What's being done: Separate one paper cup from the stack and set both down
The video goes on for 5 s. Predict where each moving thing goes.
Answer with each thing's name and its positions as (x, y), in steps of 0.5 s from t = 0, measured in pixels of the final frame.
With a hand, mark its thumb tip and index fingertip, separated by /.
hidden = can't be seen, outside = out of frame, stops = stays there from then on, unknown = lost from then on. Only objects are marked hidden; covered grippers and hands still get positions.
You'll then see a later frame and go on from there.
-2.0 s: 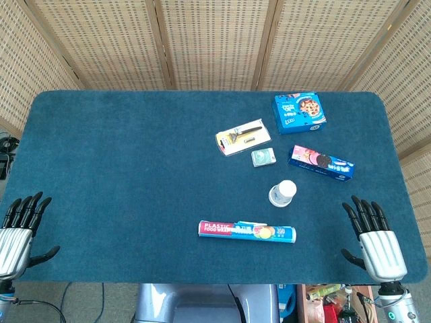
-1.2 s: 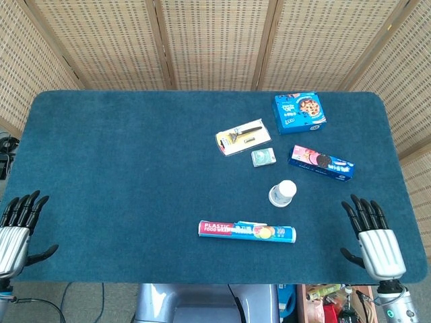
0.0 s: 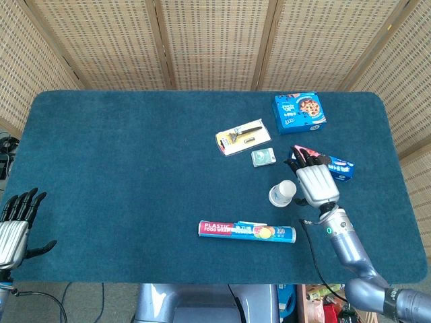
stack of white paper cups with blue print: (282, 193) (282, 193) (282, 193) (282, 194) (280, 195) (267, 188) (242, 170) (211, 164) (202, 157) (201, 152) (198, 151)
left robot hand: (56, 241)/(46, 192) (59, 240)/(49, 192) (59, 239)/(50, 192) (59, 239)/(50, 191) (60, 239)/(50, 191) (61, 238)/(52, 191) (62, 236)/(52, 189) (61, 235)/(49, 188) (78, 225)/(61, 178) (115, 209)/(98, 164) (132, 193)/(117, 158)
right robot hand: (294, 200)/(285, 161) (296, 203)/(287, 166) (295, 204)/(286, 171) (293, 206)/(285, 178) (288, 204)/(283, 182) (276, 197)/(272, 175) (251, 181)/(249, 156) (219, 175)/(218, 148) (209, 168)/(208, 142) (206, 163)/(208, 136) (203, 164)/(206, 135)

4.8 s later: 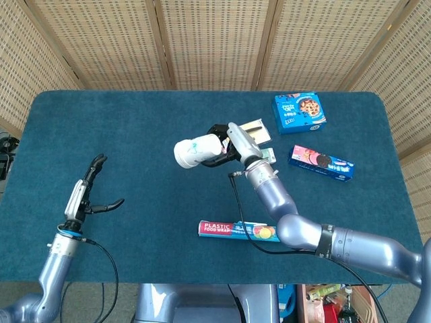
stack of white paper cups with blue print: (197, 151) (199, 152) (201, 154) (204, 155) (206, 155) (207, 155) (209, 155) (212, 156) (216, 155) (226, 151) (243, 151)
white paper cup with green print: hidden hidden hidden hidden hidden hidden hidden hidden (200, 158) (189, 160) (165, 162)
left robot hand: (124, 199)/(106, 157) (144, 184)/(132, 159) (161, 173)/(155, 160) (174, 171)/(171, 161) (183, 172)/(181, 163) (188, 171)/(186, 163) (193, 171)/(190, 162) (196, 170)/(194, 162) (194, 171)/(191, 163) (180, 174)/(178, 166) (155, 175)/(153, 168)
right robot hand: (203, 163)/(205, 134) (204, 165)/(207, 136) (206, 166)/(209, 137) (209, 166)/(212, 138) (210, 167)/(214, 138) (212, 168)/(216, 139) (214, 168)/(218, 139) (216, 168)/(220, 140) (220, 167)/(223, 139) (229, 164)/(233, 136) (246, 164)/(250, 137)

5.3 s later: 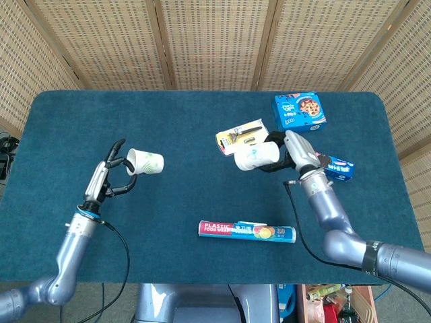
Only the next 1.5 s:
stack of white paper cups with blue print: (257, 155) (288, 172) (300, 190) (291, 194)
white paper cup with green print: (145, 162) (132, 178) (115, 189) (113, 201)
left robot hand: (135, 174)/(133, 170) (126, 188)/(125, 185) (110, 201)/(110, 197) (98, 202)/(98, 168)
right robot hand: (259, 168)/(264, 141) (294, 183)/(294, 159) (304, 201)/(306, 177) (305, 209)/(303, 176)

